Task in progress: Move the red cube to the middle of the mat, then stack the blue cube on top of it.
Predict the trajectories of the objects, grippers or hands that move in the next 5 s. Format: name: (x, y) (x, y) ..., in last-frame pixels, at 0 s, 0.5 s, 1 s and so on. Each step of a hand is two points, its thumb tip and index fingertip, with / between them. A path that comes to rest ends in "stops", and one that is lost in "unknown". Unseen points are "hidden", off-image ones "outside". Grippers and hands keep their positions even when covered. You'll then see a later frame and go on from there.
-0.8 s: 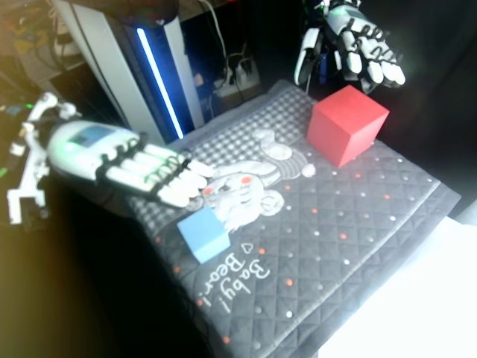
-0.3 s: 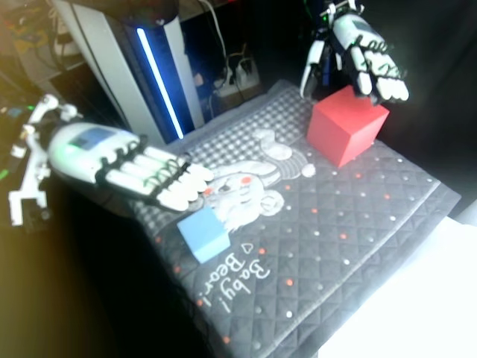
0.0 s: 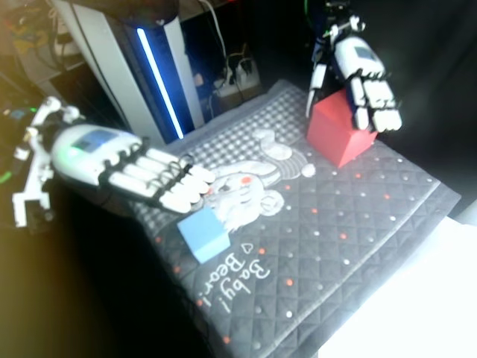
red cube: (347, 125) (333, 113) (303, 142) (285, 158) stops
light blue cube: (203, 235) (203, 235) (203, 235) (203, 235) (203, 235) (213, 218) (237, 177) (260, 136) (273, 123) (280, 129) (291, 129)
left robot hand: (157, 170)/(214, 178) (157, 172)/(213, 180) (157, 172)/(214, 182) (163, 179)/(217, 191) (174, 194)/(222, 211) (191, 190)/(237, 204) (217, 158)/(264, 154) (242, 125)/(291, 104) (257, 114)/(303, 90) (267, 117)/(305, 100) (276, 111)/(324, 103)
right robot hand: (308, 116)/(362, 128) (298, 105)/(334, 104) (269, 123)/(296, 140) (260, 123)/(292, 142) (279, 95)/(341, 91) (294, 76)/(374, 60) (306, 73)/(383, 58) (317, 70)/(393, 56) (323, 71)/(398, 57) (327, 75)/(400, 59) (329, 76)/(402, 60)

